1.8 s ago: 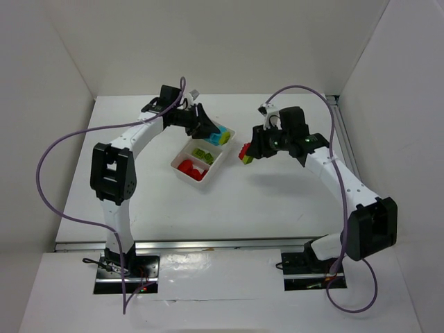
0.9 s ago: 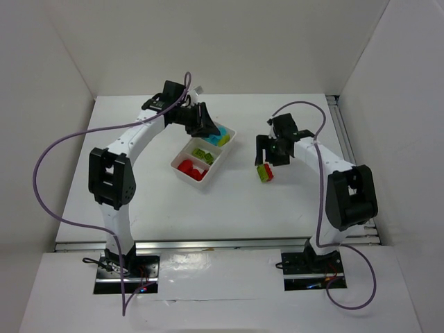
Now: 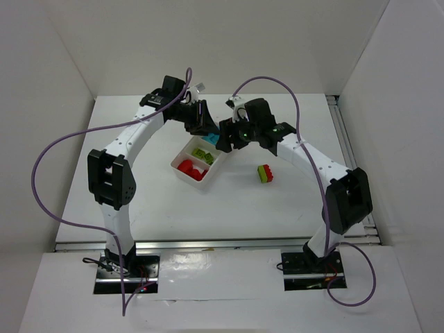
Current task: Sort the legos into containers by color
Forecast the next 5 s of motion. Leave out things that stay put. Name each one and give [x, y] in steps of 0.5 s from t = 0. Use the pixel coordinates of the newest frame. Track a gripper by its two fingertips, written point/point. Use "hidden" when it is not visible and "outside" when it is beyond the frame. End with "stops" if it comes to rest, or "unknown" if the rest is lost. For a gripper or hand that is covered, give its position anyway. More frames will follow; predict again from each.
red lego brick: [268, 173] [268, 173] [268, 173] [268, 173] [268, 173] [268, 173] [268, 173] [268, 173] [265, 163] hidden hidden
long lime green lego brick: [263, 173] [263, 173] [263, 173] [263, 173] [263, 173] [263, 173] [263, 173] [262, 173] [260, 162] [256, 160] [255, 161]
rounded cyan lego brick: [219, 133] [217, 131] [207, 123] [201, 121] [202, 122] [212, 136] stops
robot's left gripper: [213, 135]/[218, 133] [210, 134]/[216, 132] [197, 122]/[203, 119] [196, 123]/[201, 119] [198, 125]/[204, 121] [207, 132]/[221, 124] [201, 119]/[216, 113] [206, 122]/[220, 117] [218, 136]/[232, 131] [239, 152]/[250, 147] [244, 160]/[254, 155]
robot's right gripper: [217, 147]/[228, 141] [217, 144]/[223, 141] [211, 149]/[218, 147] [203, 152]/[214, 148] [218, 144]/[234, 139] [252, 142]/[270, 142] [254, 170]/[274, 171] [258, 176]/[271, 177] [259, 166]/[270, 166] [254, 165]/[264, 164] [252, 165]/[262, 164]

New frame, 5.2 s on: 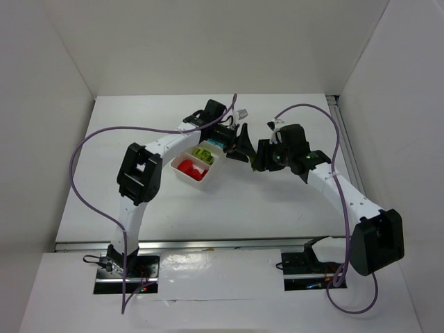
red lego brick: hidden [257, 155] [255, 155] [253, 155] [254, 156] [255, 156] [263, 154] [269, 153] [266, 152] [253, 152] [203, 158]
long lime green lego brick: [255, 161] [253, 159] [250, 157] [247, 157] [247, 157] [248, 157] [221, 149] [202, 146] [206, 150] [212, 154] hidden
robot's left gripper: [248, 161]/[256, 157] [251, 157]/[255, 155] [246, 154]/[248, 152] [246, 155]/[247, 153] [246, 154]/[246, 153] [245, 155]/[246, 154] [227, 142]/[229, 141] [195, 142]/[201, 139] [199, 147]/[212, 141] [191, 132]/[207, 127] [146, 110]/[163, 101]
robot's right gripper: [253, 165]/[262, 164] [250, 163]/[270, 161] [252, 160]/[264, 159] [251, 160]/[255, 161] [250, 158]/[253, 159] [253, 159]/[255, 159] [265, 153]/[268, 155] [266, 155]/[270, 156] [265, 155]/[269, 157] [254, 154]/[259, 155] [200, 163]/[206, 160]

